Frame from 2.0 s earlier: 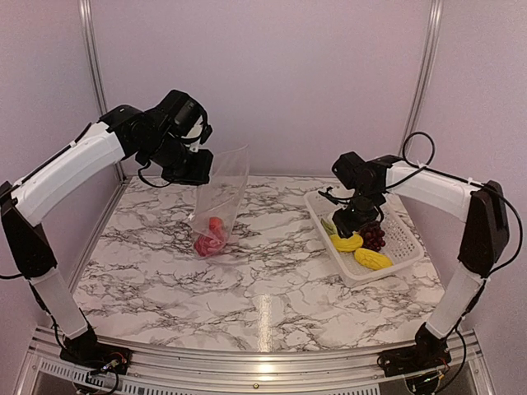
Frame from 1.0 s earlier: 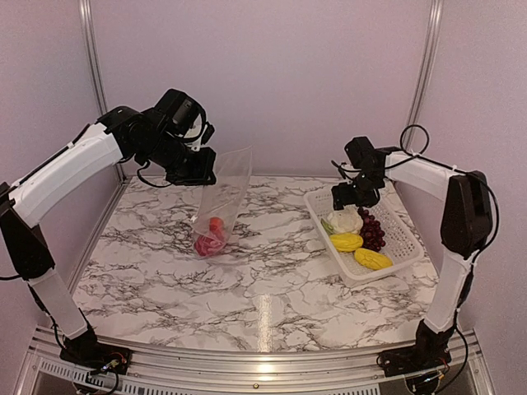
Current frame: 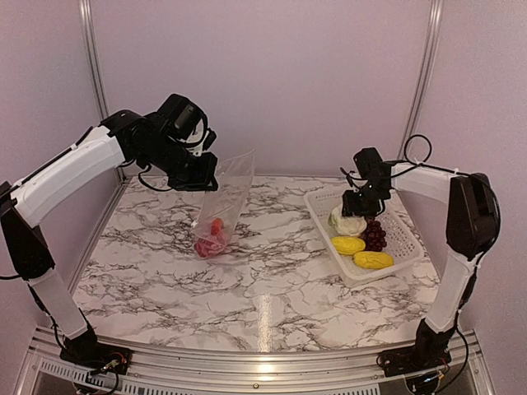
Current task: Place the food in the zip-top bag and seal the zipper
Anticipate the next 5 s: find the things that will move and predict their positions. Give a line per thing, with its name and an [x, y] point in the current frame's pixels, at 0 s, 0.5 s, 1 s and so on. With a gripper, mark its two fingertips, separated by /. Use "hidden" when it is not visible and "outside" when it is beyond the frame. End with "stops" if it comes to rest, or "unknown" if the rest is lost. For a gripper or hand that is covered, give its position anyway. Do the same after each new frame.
white cauliflower: [348, 222] [351, 215] [341, 214] [335, 217] [338, 226] [337, 227] [337, 226] [333, 226] [328, 229] [323, 231] [317, 235]
bunch of purple grapes: [374, 235] [372, 234] [370, 231] [369, 230] [369, 231] [370, 232] [370, 233] [369, 233] [365, 234] [360, 235] [355, 236]
plump yellow squash: [348, 244] [346, 241] [345, 242] [347, 245] [353, 252] [352, 252] [352, 252] [352, 252] [350, 256] [348, 259] [345, 261]
white perforated basket: [363, 235] [363, 235] [363, 235] [363, 235] [363, 235] [363, 235] [363, 235] [362, 235] [358, 237] [354, 239] [349, 242]
robot's left gripper: [216, 188]/[216, 188] [217, 191]/[217, 191] [219, 195]/[219, 195] [220, 199]/[220, 199] [220, 200]/[220, 200] [219, 200]/[219, 200] [219, 200]/[219, 200] [218, 199]/[218, 199] [219, 200]/[219, 200] stops
robot's right gripper: [344, 213]/[358, 213] [348, 206]/[362, 207] [342, 209]/[366, 210] [346, 206]/[370, 205] [329, 214]/[348, 208] [334, 216]/[357, 215] [343, 214]/[358, 219] [334, 212]/[351, 220] [327, 215]/[341, 227] [332, 212]/[337, 217] [319, 228]/[330, 237]

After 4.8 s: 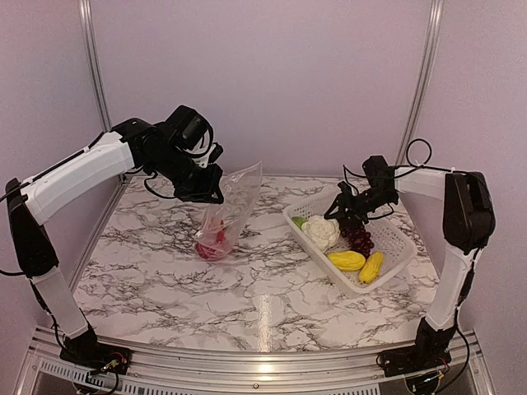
clear zip-top bag: [229, 211] [229, 211] [229, 211] [230, 212] [235, 210] [238, 210] [238, 211] [241, 213] [242, 215] [238, 221] [237, 236]
white cauliflower: [319, 232] [315, 241] [313, 246] [318, 227] [317, 179] [291, 158] [275, 165] [280, 172] [278, 176] [267, 181] [258, 189]
bunch of purple grapes: [357, 235] [351, 239] [348, 240] [348, 239] [346, 237] stops
red bell pepper: [212, 246] [212, 246] [212, 246] [213, 246] [217, 244] [222, 240] [225, 238] [226, 238] [229, 243] [228, 252] [241, 270]
orange round fruit: [215, 228] [215, 228] [215, 228] [215, 228] [216, 227] [216, 225] [216, 225] [217, 225] [217, 230] [212, 239] [215, 265]
robot's left gripper: [221, 201]/[221, 201] [222, 202]/[222, 202] [222, 202]/[222, 202] [222, 202]/[222, 202] [234, 195]/[234, 195] [249, 185]/[249, 185] [254, 179]/[254, 179] [259, 179]/[259, 179] [267, 181]/[267, 181] [263, 186]/[263, 186] [264, 186]/[264, 186]
robot's right gripper: [325, 217]/[334, 225] [314, 228]/[327, 240] [312, 230]/[326, 242] [318, 227]/[328, 232] [330, 161]/[338, 167] [297, 136]/[302, 145] [287, 152]/[293, 160] [294, 159]/[300, 166] [285, 164]/[290, 170] [278, 165]/[282, 170] [265, 178]/[269, 182]

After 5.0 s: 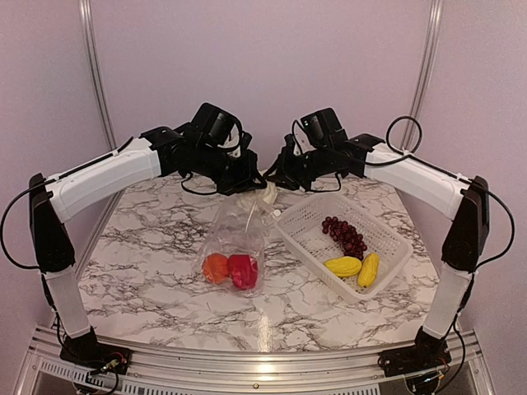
clear zip-top bag: [237, 238] [252, 235] [251, 233] [250, 232] [255, 223] [258, 216] [257, 213] [256, 211] [255, 210] [253, 210] [248, 211]
white cauliflower: [258, 190] [259, 214] [253, 227] [250, 235] [255, 228] [256, 222] [254, 222] [253, 222] [252, 223] [252, 223] [248, 224]
red bell pepper: [243, 272] [246, 278] [248, 275] [249, 273] [255, 265] [259, 257] [258, 258] [257, 258] [256, 258] [255, 258] [245, 254]
orange round fruit: [216, 267] [224, 268] [224, 265] [224, 264] [237, 252] [247, 243] [247, 243] [248, 243] hidden hidden hidden
robot's left gripper: [265, 186]/[265, 186] [266, 182]/[266, 182] [270, 179]/[270, 179] [267, 180]/[267, 180] [232, 190]/[246, 185] [194, 167]/[227, 154] [167, 137]/[202, 127] [236, 161]/[250, 156] [230, 162]/[245, 157] [227, 171]/[243, 165] [218, 170]/[218, 170]
robot's right gripper: [263, 178]/[268, 181] [269, 160]/[280, 174] [291, 164]/[305, 176] [280, 195]/[288, 200] [270, 167]/[270, 167] [263, 177]/[263, 177] [261, 167]/[261, 167] [261, 162]/[261, 162] stops

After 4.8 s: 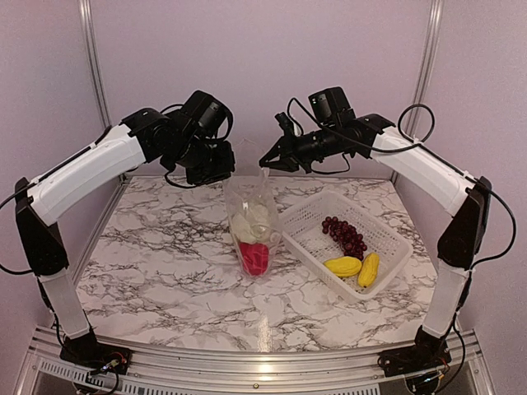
clear zip-top bag: [252, 210] [243, 212] [233, 214] [232, 215] stops
white cauliflower: [251, 224] [242, 225] [232, 227] [232, 229] [232, 231] stops
bunch of purple grapes: [345, 236] [345, 236] [345, 236] [345, 236] [345, 236] [345, 236] [345, 236] [344, 226] [338, 180] [297, 170] [264, 181]
red bell pepper: [254, 258] [230, 248] [205, 239] stops
robot's left gripper: [227, 176]/[229, 175] [202, 146]/[202, 146] [224, 182]/[224, 182] [224, 181]/[224, 181] [225, 185]/[225, 185] [225, 191]/[225, 191] [224, 192]/[224, 192] [226, 191]/[226, 191] [226, 190]/[226, 190] [229, 189]/[229, 189] [231, 185]/[231, 185]
robot's right gripper: [261, 164]/[261, 164] [254, 142]/[254, 142] [275, 174]/[284, 179] [338, 160]/[362, 165] [342, 221]/[358, 220] [341, 242]/[360, 240] [343, 245]/[365, 243] [347, 245]/[353, 244] [346, 187]/[351, 187] [301, 169]/[305, 169] [270, 192]/[274, 192]

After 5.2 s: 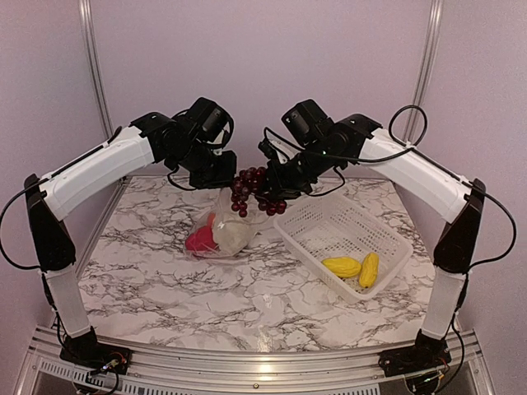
white cauliflower: [231, 235] [231, 235] [231, 235] [231, 232] [230, 231] [232, 224] [231, 225] [226, 231] stops
bunch of purple grapes: [257, 190] [252, 192] [246, 189] [234, 239] [233, 239] [235, 233] [229, 235] [217, 240] stops
plump yellow squash: [341, 267] [341, 267] [341, 267] [341, 267] [341, 267] [341, 267] [341, 267] [341, 267] [341, 267] [340, 266] [332, 258]
robot's left gripper: [231, 184]/[231, 184] [232, 187]/[232, 187] [228, 187]/[228, 187] [229, 189]/[229, 189] [228, 188]/[228, 188] [221, 196]/[227, 194] [212, 187]/[212, 187] [212, 189]/[212, 189] [216, 191]/[216, 191] stops
robot's right gripper: [258, 199]/[264, 199] [249, 192]/[260, 202] [243, 175]/[257, 193] [252, 185]/[265, 197] [266, 203]/[282, 207] [263, 205]/[263, 205] [255, 191]/[259, 192] [280, 180]/[295, 184] [326, 245]/[345, 244] [340, 267]/[361, 274] [328, 260]/[349, 270]

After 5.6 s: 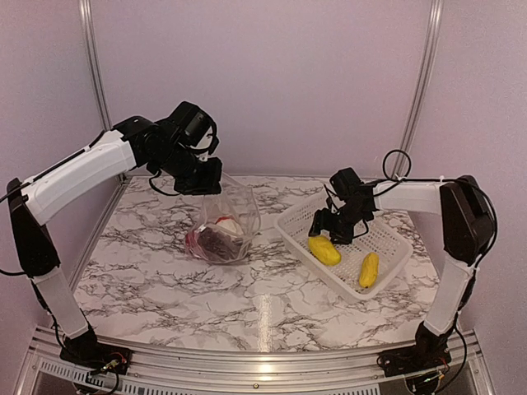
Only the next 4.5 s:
bunch of purple grapes: [217, 244] [217, 245] [218, 246] [219, 248] [219, 248] [221, 248] [225, 247] stops
plump yellow squash: [324, 249] [325, 249] [325, 251] [324, 251] [321, 217] [309, 184] [302, 160] [271, 169] [256, 182] [250, 186]
robot's left gripper: [218, 191]/[219, 191] [216, 193]/[218, 193] [215, 195]/[217, 195] [217, 196]/[219, 196] [217, 196]/[219, 196] [221, 197]/[223, 196] [229, 196]/[231, 196] [231, 195]/[233, 195] [228, 189]/[230, 189] [232, 194]/[234, 192]
robot's right gripper: [310, 234]/[330, 241] [310, 236]/[329, 238] [313, 251]/[333, 250] [317, 251]/[330, 250] [315, 219]/[328, 219] [301, 183]/[314, 184] [295, 159]/[306, 162] [265, 169]/[275, 169] [247, 186]/[256, 186] [243, 188]/[252, 188]

